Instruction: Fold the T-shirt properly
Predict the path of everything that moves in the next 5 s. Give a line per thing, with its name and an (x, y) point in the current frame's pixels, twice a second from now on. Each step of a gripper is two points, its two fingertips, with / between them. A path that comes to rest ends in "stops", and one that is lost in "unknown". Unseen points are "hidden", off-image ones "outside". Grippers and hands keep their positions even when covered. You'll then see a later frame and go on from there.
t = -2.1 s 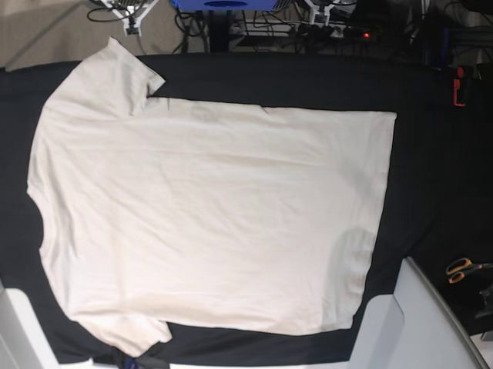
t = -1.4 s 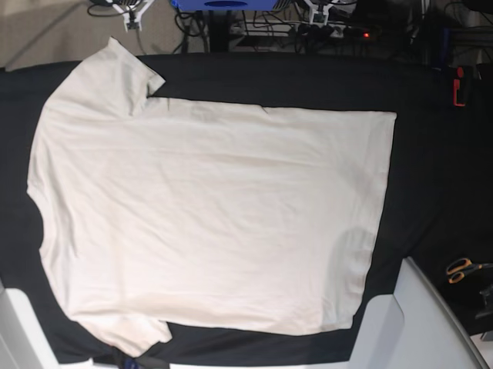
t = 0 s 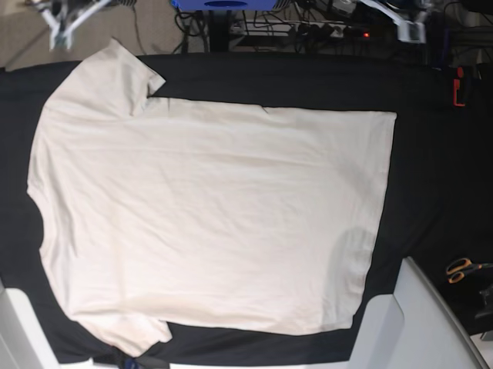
robot's left gripper: (382, 38)/(382, 38) (445, 97)/(445, 97) (431, 104)/(431, 105) (431, 104)/(430, 104) (430, 103)/(429, 103) (408, 94)/(408, 95) (412, 99)/(398, 109) (404, 116)/(392, 126) (382, 123)/(369, 132) (374, 126)/(374, 126) (382, 128)/(381, 128)
robot's right gripper: (81, 17)/(80, 17) (92, 103)/(74, 102) (72, 96)/(57, 89) (75, 89)/(60, 83) (85, 86)/(83, 86) (85, 85)/(85, 85) (85, 85)/(85, 85) (82, 85)/(82, 85) (82, 85)/(81, 85) (82, 85)/(82, 85) (78, 102)/(77, 102)

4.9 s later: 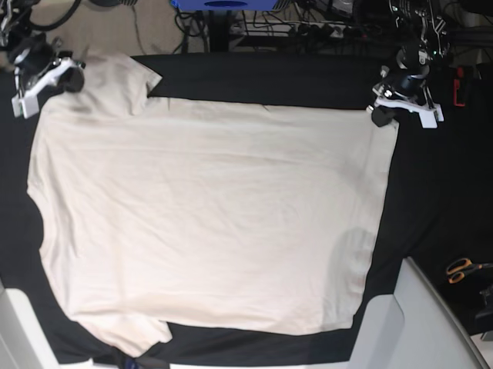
white T-shirt: (202, 208) (202, 212) (202, 219) (202, 226) (202, 234) (205, 224) (205, 227) (203, 241) (202, 242) (202, 245) (202, 249)
robot's left gripper: (380, 123)/(379, 124) (378, 142)/(378, 143) (357, 164)/(357, 165) (363, 177)/(362, 177) (371, 161)/(371, 161) (386, 152)/(385, 152) (386, 158)/(385, 159) (386, 178)/(385, 178) (378, 200)/(377, 201) (382, 202)/(381, 203) (376, 214)/(375, 214)
robot's right gripper: (77, 92)/(77, 92) (67, 128)/(67, 128) (50, 167)/(49, 167) (50, 195)/(50, 194) (56, 172)/(56, 172) (53, 148)/(53, 148) (55, 169)/(54, 169) (50, 192)/(50, 192) (64, 211)/(64, 211) (73, 227)/(73, 227) (70, 245)/(69, 245)

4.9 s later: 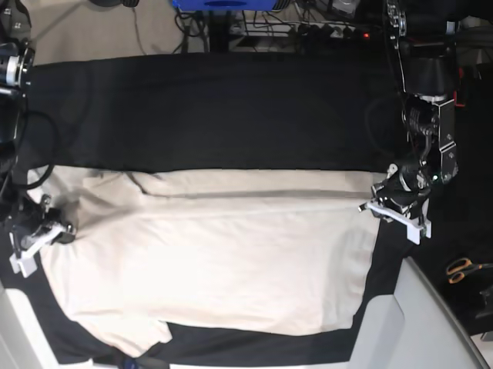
robot's left gripper: (377, 212)/(376, 213) (377, 219)/(376, 220) (377, 228)/(376, 228) (425, 234)/(386, 252) (411, 159)/(404, 161) (399, 145)/(392, 147) (398, 142)/(367, 153) (391, 170)/(366, 186) (387, 179)/(362, 196) (381, 193)/(357, 212) (364, 199)/(363, 199)
robot's right gripper: (70, 242)/(70, 242) (71, 248)/(71, 248) (75, 256)/(66, 253) (41, 267)/(23, 253) (47, 168)/(40, 146) (36, 191)/(33, 173) (41, 183)/(41, 181) (42, 180)/(41, 178) stops

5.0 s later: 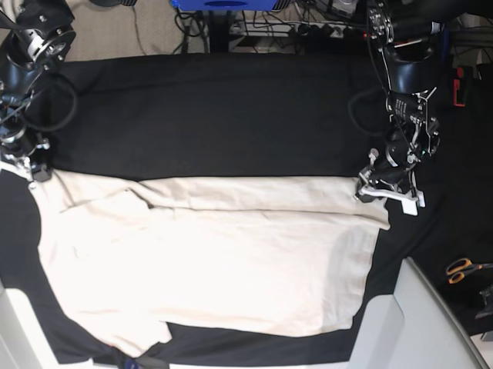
white T-shirt: (203, 253) (204, 248) (204, 238) (204, 216) (202, 193) (203, 178) (205, 168) (206, 162) stops
robot's left gripper: (364, 199)/(363, 199) (367, 186)/(367, 186) (372, 173)/(371, 174) (379, 153)/(378, 153) (379, 127)/(378, 127) (379, 96)/(378, 96) (390, 93)/(389, 93) (388, 90)/(387, 90) (405, 80)/(388, 87) (457, 67)/(440, 80) (449, 162)/(423, 167)
robot's right gripper: (42, 177)/(42, 176) (32, 188)/(31, 186) (27, 180)/(27, 179) (26, 160)/(25, 159) (15, 122)/(14, 121) (19, 106)/(19, 105) (22, 97)/(22, 96) (25, 95)/(24, 93) (34, 98)/(27, 85) (3, 95)/outside (10, 197)/outside

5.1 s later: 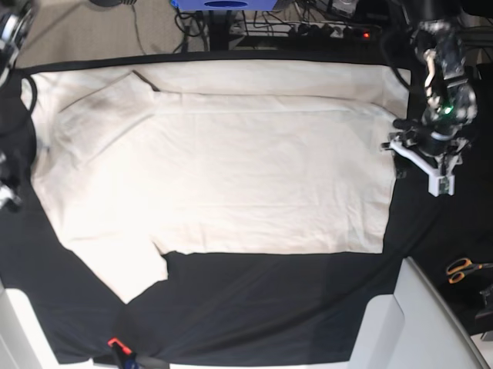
robot's left gripper: (430, 173)/(403, 175) (432, 174)/(406, 177) (431, 175)/(405, 179) (431, 174)/(405, 178) (431, 174)/(405, 178) (431, 175)/(405, 178) (429, 175)/(403, 178) (430, 174)/(404, 177) (431, 174)/(405, 177) (431, 174)/(405, 177) (432, 192)/(407, 197)
robot's right gripper: (13, 212)/(3, 201) (39, 228)/(26, 220) (47, 232)/(33, 223) (50, 219)/(48, 218) (50, 224)/(50, 224) (45, 205)/(45, 205) (49, 184)/(48, 184) (53, 208)/(37, 201) (57, 213)/(41, 206) (64, 208)/(48, 202) (59, 205)/(57, 205)

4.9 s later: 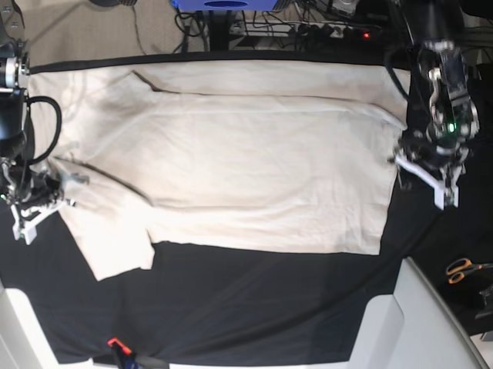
robot's left gripper: (431, 181)/(405, 185) (417, 235)/(380, 241) (394, 234)/(356, 241) (387, 221)/(378, 224) (385, 215)/(384, 215) (396, 196)/(395, 196) (417, 212)/(398, 215) (412, 230)/(390, 238) (399, 216)/(377, 223) (391, 219)/(369, 226) (379, 221)/(376, 222)

